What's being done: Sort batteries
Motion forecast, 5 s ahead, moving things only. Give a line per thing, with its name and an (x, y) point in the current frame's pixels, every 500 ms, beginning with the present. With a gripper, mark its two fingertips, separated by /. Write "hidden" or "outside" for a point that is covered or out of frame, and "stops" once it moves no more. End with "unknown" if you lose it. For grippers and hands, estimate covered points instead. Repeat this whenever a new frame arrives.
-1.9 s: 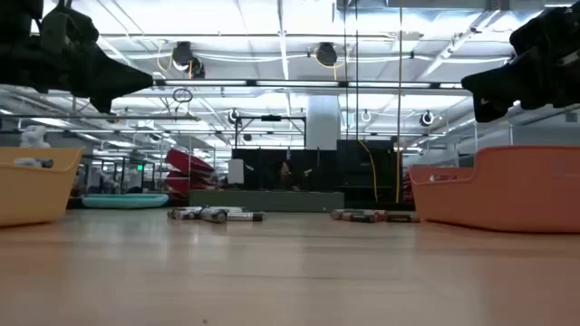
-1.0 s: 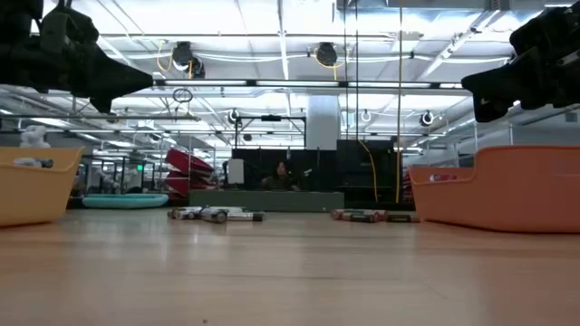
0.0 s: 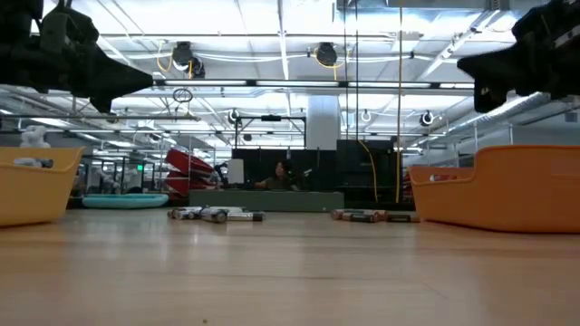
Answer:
robot's left gripper: (152, 81)/(150, 78) (152, 80)/(151, 76) (152, 80)/(151, 76) (153, 74)/(152, 71) (154, 84)/(153, 80) (153, 81)/(152, 77) (154, 86)/(155, 83) (154, 71)/(154, 68) (154, 68)/(154, 65) (153, 91)/(154, 88) (153, 95)/(154, 92)
robot's right gripper: (461, 58)/(461, 58) (455, 46)/(455, 46) (454, 47)/(454, 47) (452, 49)/(452, 49) (450, 52)/(450, 52) (451, 51)/(451, 51) (455, 40)/(455, 40) (421, 8)/(421, 12) (339, 75)/(340, 75) (335, 147)/(334, 147) (332, 188)/(324, 185)

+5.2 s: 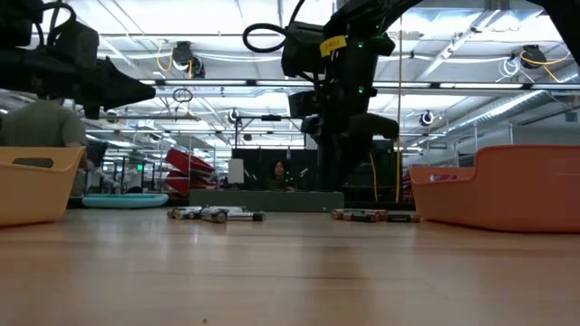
black and copper battery: (345, 215) (345, 215) (344, 214) (339, 214) (339, 209) (334, 187) (373, 135) (437, 133) hidden hidden hidden
robot's right gripper: (334, 188)/(326, 185) (340, 207)/(329, 203) (341, 219)/(329, 214) (343, 226)/(334, 222) (341, 229)/(339, 228) (337, 196)/(335, 196) (352, 119)/(351, 119) (446, 138)/(445, 139) (455, 150)/(452, 152) (406, 115)/(404, 120) (383, 169)/(376, 171)

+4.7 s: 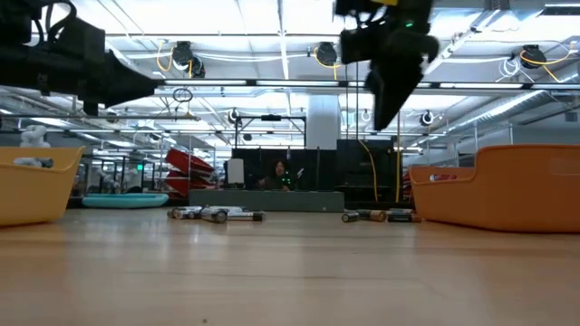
black and copper battery: (403, 218) (403, 218) (403, 218) (412, 190) (420, 163) (429, 135) hidden hidden hidden hidden hidden
black and copper battery: (351, 216) (351, 216) (351, 216) (351, 216) (351, 216) (351, 216) (351, 216) (351, 216) (351, 216) (355, 216) (341, 195)
black and copper battery: (371, 216) (371, 216) (371, 216) (371, 216) (371, 216) (371, 216) (371, 216) (371, 216) (371, 216) (373, 216) (382, 215)
robot's left gripper: (153, 90)/(156, 84) (153, 99)/(156, 93) (153, 91)/(156, 83) (153, 90)/(156, 84) (152, 97)/(155, 92) (152, 99)/(155, 93) (152, 94)/(155, 88) (152, 99)/(155, 92) (152, 100)/(155, 94) stops
robot's right gripper: (380, 129)/(375, 132) (388, 177)/(379, 179) (406, 210)/(395, 210) (406, 231)/(396, 229) (405, 219)/(405, 219) (425, 138)/(425, 138) (452, 148)/(449, 151) (342, 155)/(337, 157) (354, 204)/(339, 202) (351, 226)/(346, 224) (323, 204)/(323, 204)

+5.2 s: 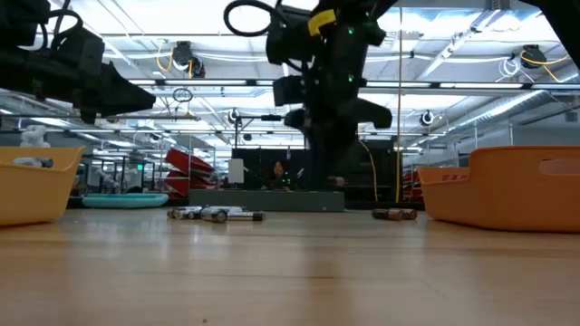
black and copper battery: (329, 181) (424, 159) hidden hidden hidden hidden hidden hidden hidden hidden hidden
black and copper battery: (387, 215) (395, 215) (401, 215) (401, 215) (401, 215) (401, 215) (401, 215) (404, 215) stops
black and copper battery: (391, 214) (394, 214) (395, 214) (395, 214) (395, 214) (395, 214) (396, 214) (401, 214) stops
robot's right gripper: (317, 181)/(317, 181) (404, 151)/(404, 151) (470, 176)/(467, 177) (392, 145)/(388, 146) (384, 183)/(367, 182) (410, 210)/(378, 207) (415, 220)/(383, 218) (429, 213)/(396, 211) (425, 208)/(406, 207) (389, 192)/(395, 194) (385, 197)/(395, 193)

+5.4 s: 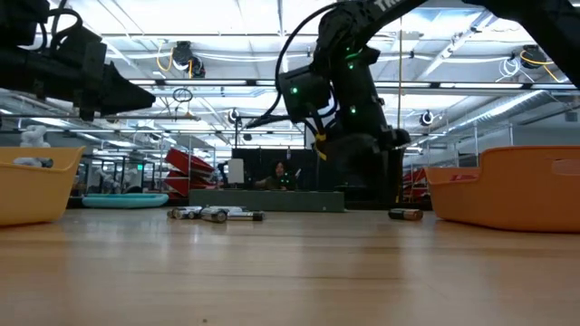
black and copper battery: (406, 215) (406, 215) (411, 215) (410, 216) (395, 186) (387, 168) hidden hidden hidden hidden hidden
black and copper battery: (409, 214) (409, 214) (413, 214) (420, 214) stops
robot's right gripper: (387, 205)/(397, 199) (389, 210)/(397, 204) (400, 223)/(408, 216) (396, 227)/(397, 225) (391, 228)/(391, 227) (410, 134)/(410, 134) (491, 175)/(497, 173) (398, 111)/(406, 115) (407, 181)/(413, 179) (423, 204)/(429, 204) (412, 221)/(416, 219)

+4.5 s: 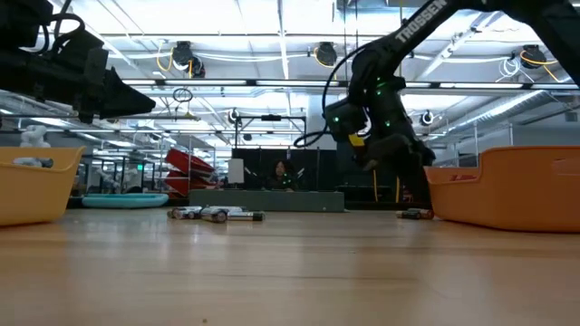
black and copper battery: (420, 214) (420, 214) (393, 198) (400, 174) (461, 137) hidden hidden hidden hidden hidden hidden
black and copper battery: (411, 215) (411, 215) (405, 216) (403, 217) (405, 220) (409, 222) (411, 224) (419, 225) (459, 228) hidden hidden
robot's right gripper: (423, 204)/(429, 204) (412, 221)/(416, 219) (404, 219)/(404, 219) (366, 162)/(366, 162) (445, 123)/(446, 124) (454, 142)/(459, 142) (398, 187)/(397, 188) (411, 232)/(407, 226) (408, 226)/(402, 220) (517, 182)/(485, 176) outside/(544, 217)

